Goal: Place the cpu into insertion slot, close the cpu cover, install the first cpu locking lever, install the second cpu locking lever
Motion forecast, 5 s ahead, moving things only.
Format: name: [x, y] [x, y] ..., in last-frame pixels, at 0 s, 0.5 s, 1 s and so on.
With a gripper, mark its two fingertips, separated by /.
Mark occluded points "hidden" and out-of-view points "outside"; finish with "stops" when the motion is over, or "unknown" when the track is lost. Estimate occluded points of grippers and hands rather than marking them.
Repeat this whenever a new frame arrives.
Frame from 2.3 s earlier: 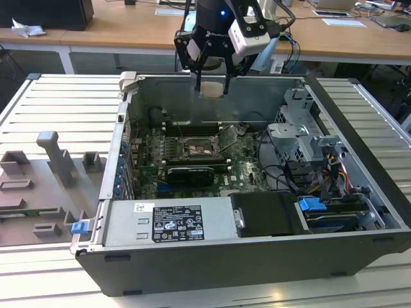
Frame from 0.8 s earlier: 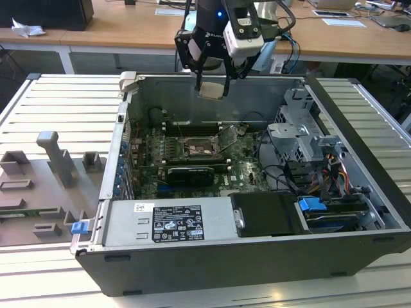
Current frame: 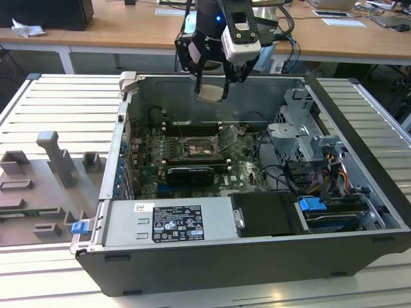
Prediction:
gripper: [223, 98]/[200, 93] [223, 98]/[200, 93] [223, 99]/[201, 93] [223, 100]/[201, 93] [223, 100]/[202, 94] [223, 101]/[202, 94] [224, 102]/[203, 94] [224, 102]/[203, 94] [224, 104]/[204, 95] [223, 106]/[206, 96] [223, 108]/[206, 98]

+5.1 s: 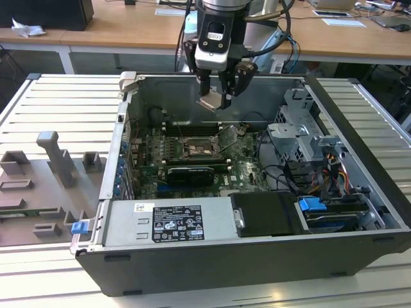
silver CPU chip: [211, 101] [211, 102] [211, 104] [210, 106] [210, 108] [207, 111] [206, 113] [205, 115] [205, 117] stops
gripper: [223, 108]/[206, 98] [223, 109]/[206, 99] [223, 111]/[206, 100] [222, 113]/[207, 101] [220, 116]/[205, 104] [217, 119]/[204, 107] [216, 122]/[204, 109] [216, 124]/[203, 112] [216, 125]/[203, 113] stops

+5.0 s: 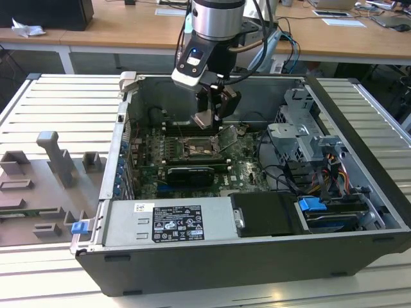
silver CPU chip: [204, 119] [204, 120] [204, 121] [204, 122] [204, 124] [204, 126] [204, 128] [204, 129] [204, 131] [204, 133] [204, 134]
gripper: [215, 127]/[203, 114] [214, 128]/[203, 115] [214, 129]/[203, 116] [214, 130]/[203, 117] [213, 132]/[203, 119] [213, 134]/[203, 120] [212, 137]/[204, 123] [210, 139]/[206, 125] [210, 141]/[206, 126] [210, 142]/[206, 128] [209, 145]/[206, 130]

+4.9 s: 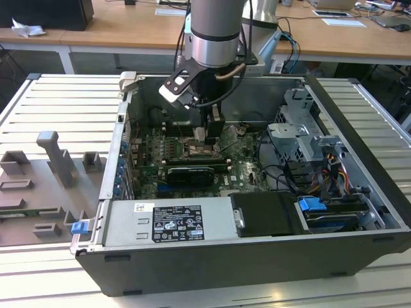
silver CPU chip: [204, 134] [204, 136] [204, 137] [203, 138] [203, 138] [203, 139] [202, 140] [202, 140] [202, 141] stops
gripper: [209, 144]/[206, 129] [209, 147]/[206, 132] [208, 147]/[205, 133] [208, 148]/[205, 134] [208, 150]/[205, 135] [207, 148]/[204, 134] [207, 149]/[204, 135] [206, 150]/[204, 136] [204, 150]/[203, 136] stops

